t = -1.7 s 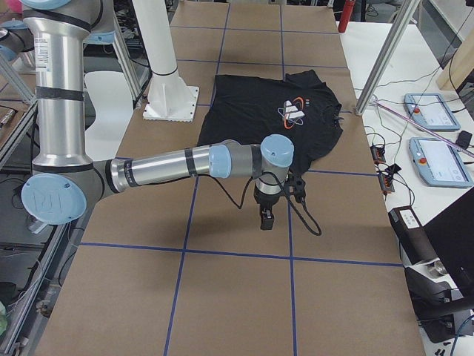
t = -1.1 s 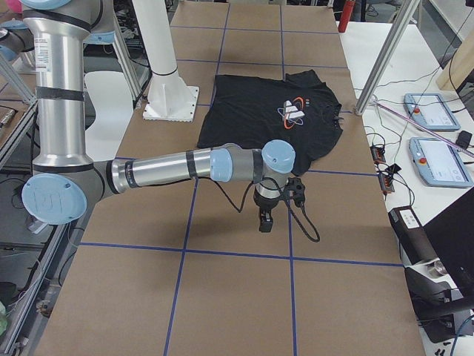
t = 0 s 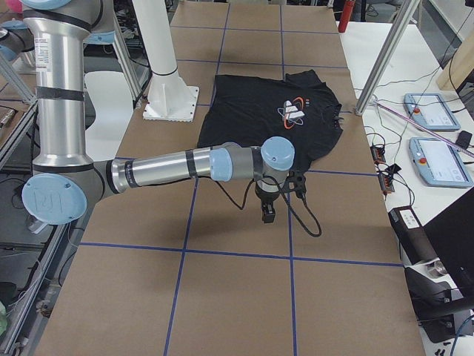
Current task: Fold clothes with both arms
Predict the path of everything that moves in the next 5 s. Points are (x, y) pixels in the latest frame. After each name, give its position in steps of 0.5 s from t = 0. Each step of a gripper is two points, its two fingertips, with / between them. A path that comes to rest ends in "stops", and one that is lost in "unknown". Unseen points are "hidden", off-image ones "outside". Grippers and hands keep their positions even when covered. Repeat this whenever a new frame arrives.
robot's right gripper: (261, 195)/(265, 218) (281, 188)/(283, 210) (303, 169)/(298, 188) (298, 166)/(295, 181) (299, 166)/(297, 180) (300, 171)/(299, 180) (300, 175)/(300, 175) (310, 155)/(310, 155) (310, 123)/(310, 123) (307, 117)/(307, 118) (305, 119)/(304, 121)

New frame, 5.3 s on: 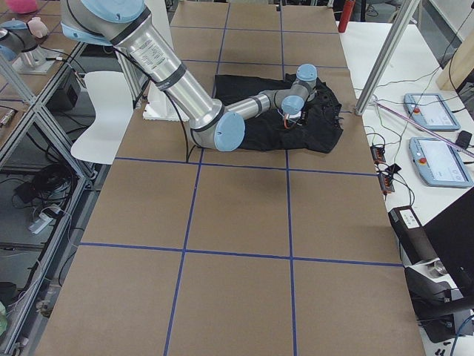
robot's left gripper: (283, 6)/(277, 11) (296, 29)/(291, 33) (309, 51)/(304, 56) (316, 59)/(311, 65) (314, 67)/(310, 71) (312, 69)/(309, 72) (312, 70)/(309, 72) (313, 70)/(313, 70) (312, 65)/(312, 65) (304, 77)/(304, 77) (306, 85)/(306, 85)
robot's right gripper: (305, 115)/(304, 123) (298, 110)/(295, 125) (289, 115)/(286, 131) (285, 118)/(282, 135) (283, 120)/(280, 136) (283, 120)/(280, 136) (282, 121)/(278, 138) (278, 122)/(275, 139) stops

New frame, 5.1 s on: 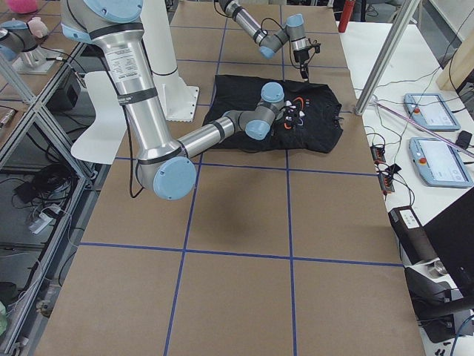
robot's left gripper: (307, 85)/(307, 85) (304, 76)/(302, 79) (289, 64)/(287, 65) (285, 63)/(282, 63) (285, 63)/(282, 63) (285, 63)/(282, 63) (285, 63)/(282, 63) (282, 61)/(280, 62) (260, 54)/(260, 54) (234, 66)/(239, 67) (217, 72)/(221, 76)
robot's right gripper: (277, 124)/(274, 141) (276, 123)/(270, 139) (255, 125)/(244, 139) (232, 134)/(219, 146) (213, 136)/(200, 147) (205, 140)/(194, 150) (201, 144)/(196, 148) (197, 143)/(197, 144) (191, 143)/(191, 143) stops

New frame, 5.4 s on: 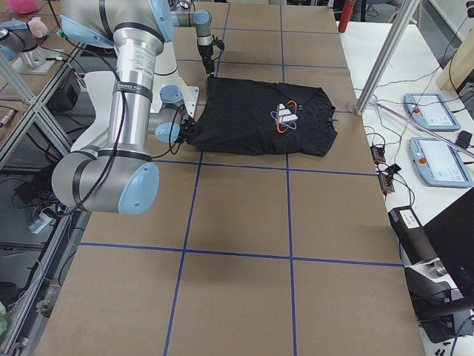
black printed T-shirt: (264, 118) (264, 118) (264, 118) (263, 117) (259, 116) (256, 115) (252, 115) (257, 115) (266, 117) (274, 119) (279, 118)
robot's left gripper: (209, 75)/(213, 79) (206, 77)/(209, 80) (207, 79)/(208, 80) (208, 75)/(208, 75) (206, 65)/(206, 65) (203, 55)/(203, 55) (203, 46)/(203, 46) (218, 41)/(218, 41) (233, 46)/(233, 46) (251, 52)/(251, 52) (272, 59)/(272, 59)
robot's right gripper: (189, 143)/(189, 143) (189, 143)/(188, 143) (189, 143)/(188, 143) (189, 142)/(189, 142) (187, 136)/(186, 136) (182, 135)/(182, 135) (184, 131)/(183, 131) (203, 128)/(203, 129) (233, 121)/(232, 121) (260, 122)/(259, 122) (284, 129)/(283, 129)

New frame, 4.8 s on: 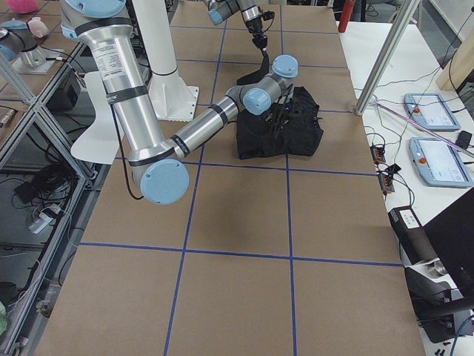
robot's left gripper: (265, 56)/(265, 56) (286, 67)/(286, 67) (303, 70)/(306, 70) (303, 65)/(310, 65) (300, 62)/(306, 62) stops
robot's right gripper: (277, 126)/(276, 126) (293, 137)/(293, 138) (306, 144)/(303, 147) (311, 131)/(300, 140) (288, 126)/(273, 137) (260, 135)/(246, 146) (252, 142)/(241, 151) (251, 146)/(241, 155) (250, 149)/(245, 153) (250, 151)/(249, 151) (243, 146)/(243, 147)

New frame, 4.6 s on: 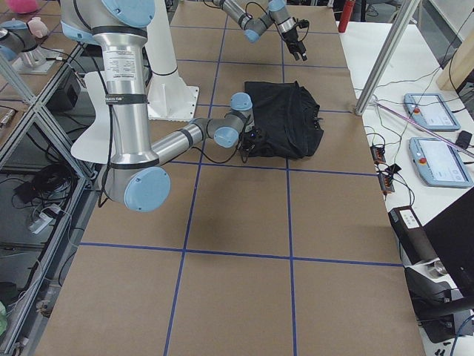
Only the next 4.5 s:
black printed T-shirt: (281, 120) (273, 123) (265, 125) (257, 125) (248, 125) (242, 125) (242, 125) (242, 125) (242, 125) (250, 120)
robot's left gripper: (298, 60)/(305, 61) (298, 59)/(304, 60) (290, 56)/(296, 55) (276, 59)/(281, 58) (255, 72)/(260, 74) (251, 79)/(255, 83) (250, 81)/(253, 85) (249, 82)/(252, 86) (249, 84)/(251, 86) (259, 79)/(260, 79)
robot's right gripper: (250, 151)/(249, 151) (241, 146)/(241, 146) (208, 129)/(208, 129) (182, 118)/(179, 119) (200, 108)/(185, 114) (232, 110)/(215, 117) (241, 113)/(224, 121) stops

